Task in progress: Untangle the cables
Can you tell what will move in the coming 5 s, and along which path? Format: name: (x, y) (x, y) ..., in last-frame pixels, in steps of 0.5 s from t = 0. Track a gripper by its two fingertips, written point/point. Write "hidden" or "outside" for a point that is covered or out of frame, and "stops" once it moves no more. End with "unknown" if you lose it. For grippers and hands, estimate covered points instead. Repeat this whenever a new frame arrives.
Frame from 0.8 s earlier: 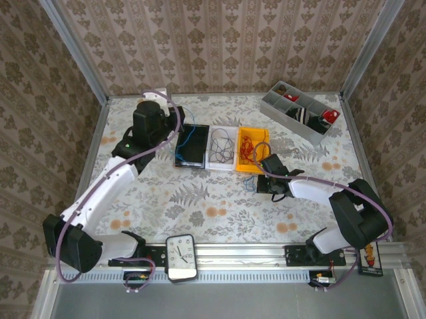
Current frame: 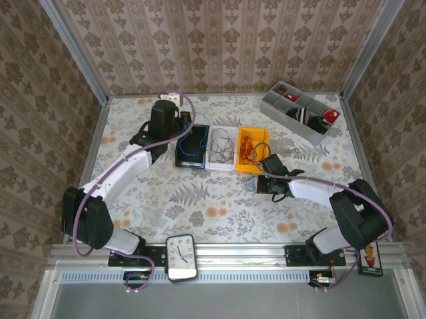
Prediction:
long blue cable: (194, 138) (193, 142) stops
looped blue cable: (250, 184) (250, 184) (251, 185) (252, 185) (244, 177) (203, 144) (191, 140) stops
robot's left gripper: (186, 115)/(187, 115) (182, 122)/(182, 122) (194, 140)/(194, 139) (194, 133)/(207, 130) (156, 132)/(175, 122) (129, 166)/(146, 151) (126, 167)/(143, 151) (114, 164)/(138, 151) (113, 170)/(136, 165) (117, 152)/(141, 148) (124, 154)/(147, 152)
robot's right gripper: (263, 185)/(263, 185) (264, 186)/(264, 186) (264, 186)/(264, 186) (264, 184)/(265, 184) (249, 171)/(250, 171) (208, 137)/(208, 137) (198, 131)/(207, 128) (276, 128)/(302, 130) (291, 152)/(315, 155) (289, 146)/(312, 148) (288, 146)/(311, 147)

